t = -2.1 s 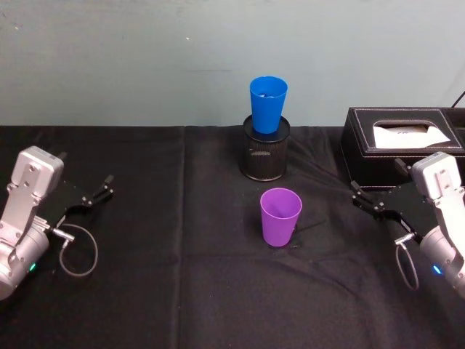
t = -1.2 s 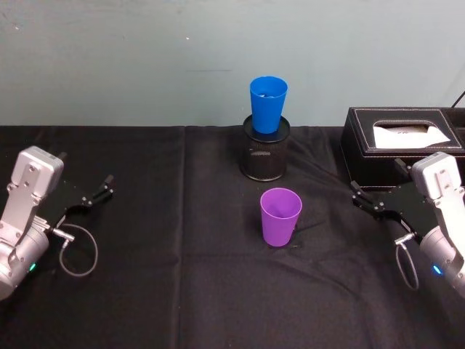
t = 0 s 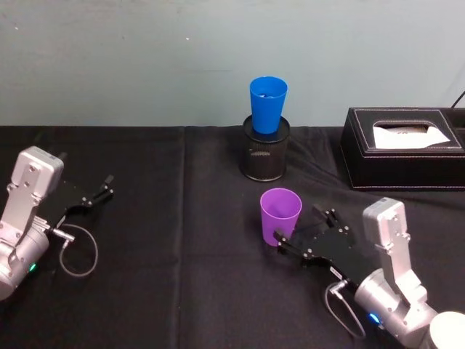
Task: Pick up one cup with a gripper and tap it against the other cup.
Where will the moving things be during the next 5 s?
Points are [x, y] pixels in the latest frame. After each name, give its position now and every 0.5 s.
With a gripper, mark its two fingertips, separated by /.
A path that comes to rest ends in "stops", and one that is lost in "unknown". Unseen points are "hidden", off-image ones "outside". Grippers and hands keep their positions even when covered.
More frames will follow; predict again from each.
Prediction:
purple plastic cup: [280, 217] [280, 217] [280, 215] [281, 211] [283, 193] [289, 172] stops
right gripper: [276, 233]/[315, 208] [259, 220]/[296, 198] [259, 217]/[292, 197] [258, 212]/[290, 193] [261, 193]/[292, 175] [266, 170]/[299, 155] stops

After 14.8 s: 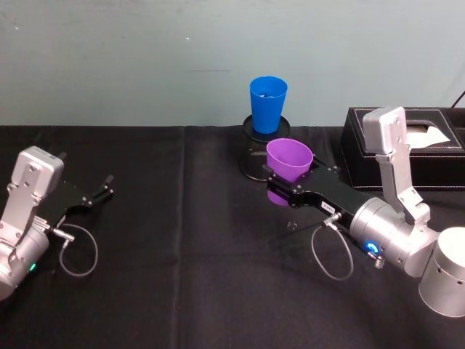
purple plastic cup: [287, 170] [287, 170] [287, 170] [288, 169] [295, 162] [301, 153] [295, 138] [285, 133] [281, 132] stops
right gripper: [264, 168]/[297, 152] [264, 168]/[297, 152] [264, 168]/[297, 152] [265, 167]/[299, 151] [272, 159]/[306, 145] [279, 150]/[313, 136] [273, 134]/[307, 123] [264, 128]/[298, 118] [260, 126]/[293, 116] stops

